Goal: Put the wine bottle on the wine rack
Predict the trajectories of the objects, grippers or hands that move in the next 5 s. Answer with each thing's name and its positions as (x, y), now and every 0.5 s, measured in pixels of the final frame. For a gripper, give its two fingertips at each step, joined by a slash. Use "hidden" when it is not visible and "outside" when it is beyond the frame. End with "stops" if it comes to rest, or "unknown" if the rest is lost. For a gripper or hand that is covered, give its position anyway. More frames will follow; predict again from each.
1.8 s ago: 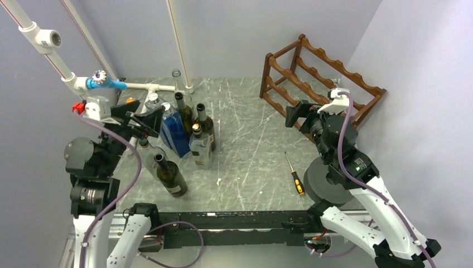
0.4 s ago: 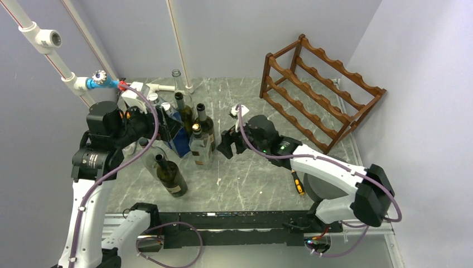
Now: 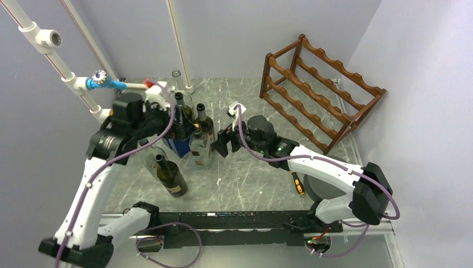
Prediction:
clear glass bottle: (200, 148) (200, 148) (198, 148) (207, 151) (215, 155) (217, 155) (219, 155) (221, 156) (226, 159) (234, 165) (243, 171)
robot's left gripper: (178, 124)/(197, 128) (187, 131)/(206, 136) (195, 132)/(201, 134) (201, 134)/(207, 137) (210, 138)/(216, 139) (208, 141)/(214, 143) (212, 140)/(217, 142) (213, 140)/(219, 142) (213, 142)/(219, 144) (206, 140)/(222, 144) (214, 163)/(227, 168)
robot's right gripper: (211, 144)/(224, 132) (221, 148)/(235, 136) (225, 150)/(239, 139) (226, 154)/(242, 141) (225, 161)/(239, 145) (224, 164)/(236, 145) (221, 164)/(231, 144) (217, 170)/(227, 149) (221, 163)/(227, 148) (236, 172)/(237, 157) (239, 175)/(239, 160)

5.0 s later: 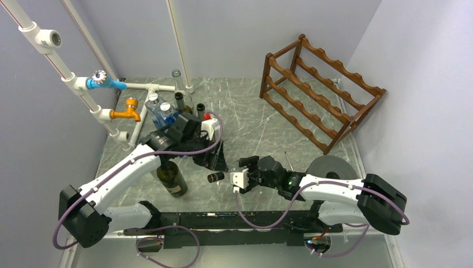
clear glass bottle: (244, 171) (245, 171) (244, 163) (245, 148) (252, 145) (253, 147) (253, 148) (253, 148) (254, 148) (254, 145) (251, 137)
robot's left gripper: (215, 165)/(227, 170) (221, 181)/(224, 183) (223, 172)/(227, 174) (224, 159)/(229, 161) (237, 167)/(242, 169) (233, 168)/(248, 175) (232, 138)/(251, 151) (200, 107)/(224, 121) (184, 110)/(209, 124) stops
robot's right gripper: (240, 175)/(239, 160) (241, 177)/(240, 161) (240, 176)/(243, 155) (244, 167)/(259, 150) (280, 137)/(302, 141) (277, 141)/(298, 146) (263, 144)/(282, 152) (236, 164)/(253, 173) (234, 166)/(245, 174) (239, 167)/(242, 170) (242, 157)/(246, 160)

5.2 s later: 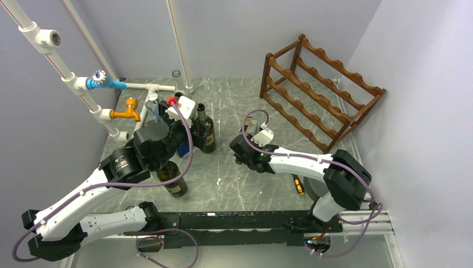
clear glass bottle: (250, 133) (251, 127) (249, 121) (254, 131) (252, 131) (251, 130) (252, 129) (253, 127) (255, 123) (258, 118) (263, 109)
robot's right gripper: (239, 150)/(243, 153) (241, 144)/(245, 147) (242, 135)/(246, 138) (249, 149)/(254, 151) (239, 152)/(258, 155) (236, 135)/(257, 138) (243, 127)/(262, 127) (246, 129)/(259, 131) (249, 123)/(261, 128) (253, 116)/(264, 122) (257, 106)/(268, 113)

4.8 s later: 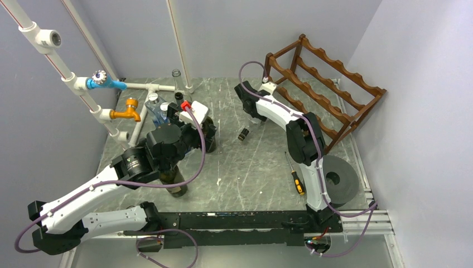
clear glass bottle: (260, 112) (269, 102) (266, 104) (265, 109) (263, 109) (263, 110) (263, 108) (276, 99) (283, 94) stops
robot's left gripper: (189, 113)/(214, 127) (189, 113)/(214, 127) (189, 113)/(213, 127) (187, 113)/(212, 127) (181, 110)/(207, 123) (182, 110)/(207, 123) (180, 110)/(205, 123) (178, 110)/(204, 123) (180, 111)/(205, 123) stops
robot's right gripper: (255, 110)/(266, 116) (263, 101)/(273, 108) (257, 98)/(273, 107) (247, 103)/(264, 112) (238, 120)/(250, 129) (240, 126)/(244, 130) (240, 122)/(244, 127) (254, 107)/(257, 112) (261, 102)/(264, 107) stops

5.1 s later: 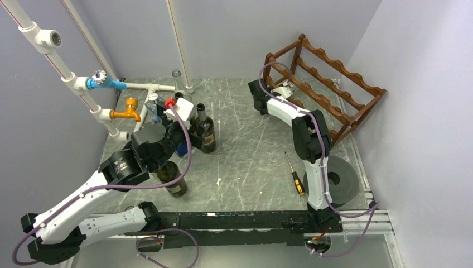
robot's right gripper: (263, 102)/(265, 106) (265, 100)/(268, 105) (266, 100)/(269, 105) (266, 101)/(269, 105) (268, 100)/(271, 104) (268, 99)/(272, 104) (269, 102)/(278, 112) (259, 105)/(276, 113) (275, 84)/(298, 81) (303, 95)/(322, 85) (309, 95)/(316, 89)

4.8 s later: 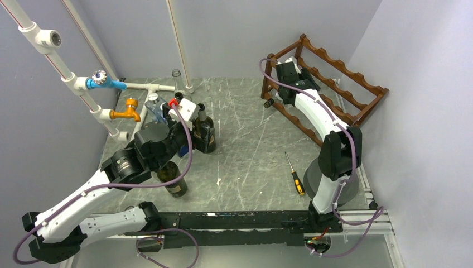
clear glass bottle: (290, 88) (283, 88) (279, 89) (279, 92) stops
wooden wine rack: (322, 92) (313, 95) (310, 98) (312, 101) (315, 104) stops
dark grey spool: (331, 181) (331, 181) (333, 181) (338, 182) (342, 182) stops
robot's left gripper: (190, 115)/(214, 128) (192, 116)/(215, 129) (192, 116)/(215, 130) (193, 117)/(216, 130) (193, 117)/(216, 130) (181, 114)/(206, 126) stops
robot's right gripper: (310, 95)/(320, 89) (300, 94)/(306, 88) (291, 96)/(296, 89) (299, 104)/(304, 97) (277, 108)/(293, 91) (250, 107)/(274, 108) (244, 115)/(262, 122) (252, 109)/(262, 117) (256, 106)/(264, 112) (257, 111)/(261, 114) (256, 111)/(261, 114)

